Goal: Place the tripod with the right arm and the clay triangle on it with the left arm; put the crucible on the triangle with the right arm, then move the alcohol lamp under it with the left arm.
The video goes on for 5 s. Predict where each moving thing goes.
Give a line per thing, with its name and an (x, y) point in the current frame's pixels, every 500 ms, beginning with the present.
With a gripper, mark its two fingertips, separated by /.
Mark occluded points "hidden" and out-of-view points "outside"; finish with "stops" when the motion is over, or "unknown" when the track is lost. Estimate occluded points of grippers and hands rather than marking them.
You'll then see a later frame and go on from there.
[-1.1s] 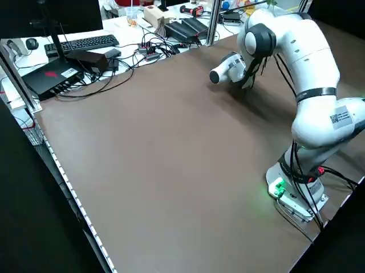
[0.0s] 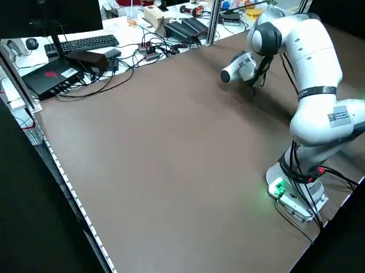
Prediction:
left gripper: (254, 63)/(266, 68) (234, 55)/(249, 61) (215, 47)/(233, 53) (200, 39)/(223, 41) (199, 30)/(224, 32) (203, 21)/(227, 23) (205, 20)/(227, 20) (207, 20)/(227, 16) (207, 20)/(227, 17) (205, 21)/(225, 19) (203, 22)/(222, 21)
right gripper: outside outside outside outside outside outside outside (290, 25)/(294, 26) (280, 32)/(285, 32) outside outside

